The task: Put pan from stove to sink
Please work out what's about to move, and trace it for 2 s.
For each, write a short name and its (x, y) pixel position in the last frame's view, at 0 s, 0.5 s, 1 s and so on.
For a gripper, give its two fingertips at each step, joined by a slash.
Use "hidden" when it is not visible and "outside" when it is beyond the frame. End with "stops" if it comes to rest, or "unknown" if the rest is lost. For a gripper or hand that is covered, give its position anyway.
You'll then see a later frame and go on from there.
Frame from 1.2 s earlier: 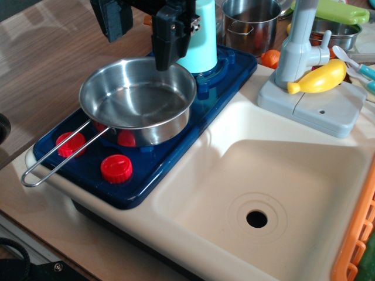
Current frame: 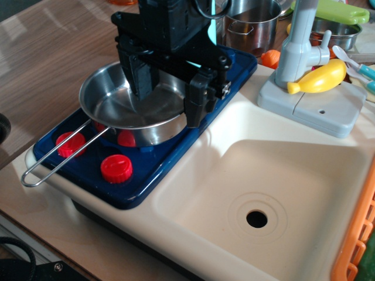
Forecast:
steel pan: (135, 104) (133, 103) (141, 102) (179, 108) (222, 129)
black robot gripper: (142, 99)/(193, 127) (147, 120)/(184, 138) (178, 132)/(193, 139) (223, 136)/(237, 142) (271, 155)/(287, 162)

